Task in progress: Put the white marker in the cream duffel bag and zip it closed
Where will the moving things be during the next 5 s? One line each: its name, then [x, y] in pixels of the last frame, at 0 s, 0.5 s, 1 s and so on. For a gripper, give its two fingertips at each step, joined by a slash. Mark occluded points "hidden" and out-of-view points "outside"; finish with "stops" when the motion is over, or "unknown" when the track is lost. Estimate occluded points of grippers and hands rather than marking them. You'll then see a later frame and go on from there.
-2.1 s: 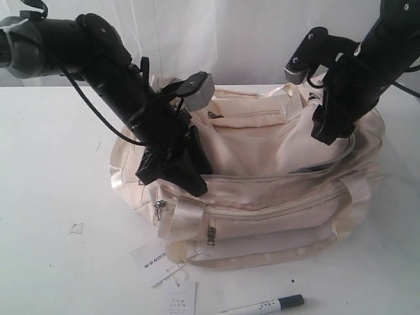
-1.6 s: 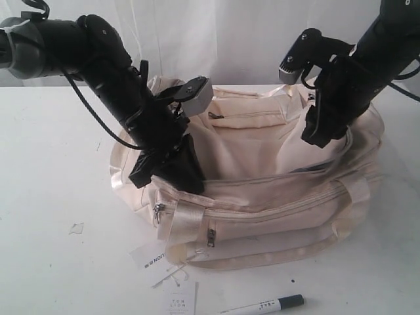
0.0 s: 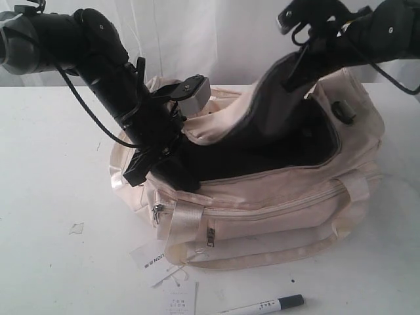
cream duffel bag: [250, 163] [251, 157] [253, 151] [253, 151] [253, 153] [253, 156] stops
robot's left gripper: [176, 138]/[176, 141] [176, 138]/[176, 141] [175, 139]/[176, 141] [175, 139]/[175, 141] [170, 141]/[170, 144] [172, 120]/[176, 133] [152, 55]/[153, 57] [39, 35]/[41, 35] outside outside outside
robot's right gripper: [300, 57]/[301, 56] [315, 25]/[316, 25] outside [337, 12]/[338, 12] [327, 24]/[343, 29] [317, 15]/[339, 19] [358, 20]/[358, 20] outside [397, 18]/[398, 18] [393, 32]/[393, 32] [267, 197]/[267, 197]

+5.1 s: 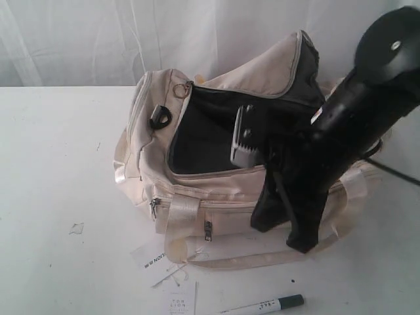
white marker: [260, 307] [260, 307] [260, 307] [258, 308] [251, 308] [245, 298] [233, 214] [231, 73] [248, 53] [253, 92] [258, 131]
robot's right gripper: [256, 224]/[256, 224] [271, 303]/[267, 283] outside/[274, 295] outside/[275, 291] [281, 314]/[278, 302] [276, 301]/[274, 288] [271, 292]/[271, 277] [267, 43]/[278, 33] [247, 93]/[256, 89] [227, 134]/[235, 130] [220, 139]/[235, 130]

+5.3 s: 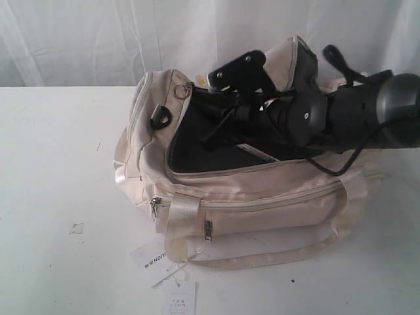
white marker: [261, 155] [274, 150] [287, 145] stops
robot's right gripper: [223, 121]/[236, 114] [415, 23]/[415, 23] [360, 42]/[361, 43] [293, 52]/[313, 59] [271, 64]/[273, 64] [252, 54]/[253, 55] [253, 89]/[270, 93] [314, 48]/[335, 40] [311, 73]/[326, 82] [275, 95]/[291, 102] [264, 107]/[265, 108]

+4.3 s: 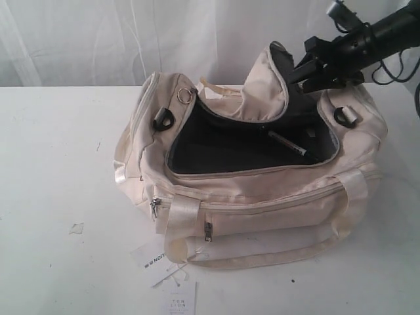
robot's right gripper: [286, 81]/[301, 89] [265, 104]/[277, 111] [257, 70]/[257, 71] [224, 64]/[224, 64] [180, 87]/[184, 89] [183, 104]/[201, 109] [242, 64]/[264, 61] [236, 67]/[241, 49] [227, 114]/[223, 94] [226, 147]/[222, 133] [233, 122]/[233, 121]

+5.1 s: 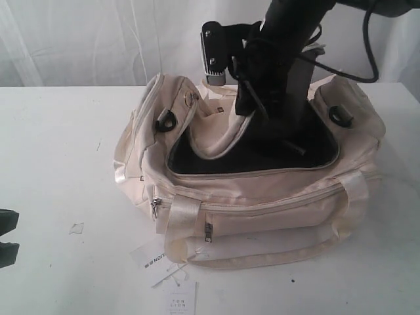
cream duffel bag: [251, 161] [250, 163] [249, 165] [248, 167] [247, 169] [247, 169] [247, 170] [247, 171] stops
robot's left gripper: outside outside outside outside outside [64, 56]/[66, 56] [108, 42]/[125, 37] [141, 53]/[156, 51] [152, 72]/[166, 80] [151, 70]/[153, 71] [145, 70]/[147, 71]
robot's right gripper: [241, 111]/[241, 111] [233, 100]/[233, 99] [205, 156]/[205, 156] [193, 183]/[208, 172] [250, 131]/[265, 131] [292, 81]/[292, 81] [277, 98]/[277, 98] [266, 88]/[266, 88] [252, 100]/[252, 100] [251, 92]/[251, 92] [248, 66]/[257, 67]

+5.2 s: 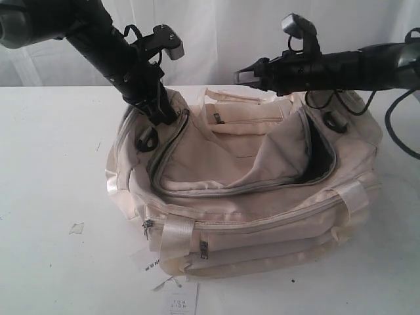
robot's left gripper: [144, 70]/[146, 72] [144, 78]/[146, 80] [144, 78]/[145, 80] [143, 79]/[145, 81] [139, 81]/[141, 83] [138, 81]/[140, 83] [138, 78]/[139, 80] [136, 88]/[138, 90] [128, 80]/[129, 82] [124, 80]/[126, 82] [116, 108]/[117, 110]
robot's right gripper: [236, 78]/[250, 82] [215, 78]/[228, 77] [176, 113]/[187, 105] [176, 118]/[183, 108] [174, 108]/[180, 95] [168, 113]/[175, 103] [168, 102]/[169, 101] [168, 96]/[169, 95] [172, 90]/[173, 89] stops

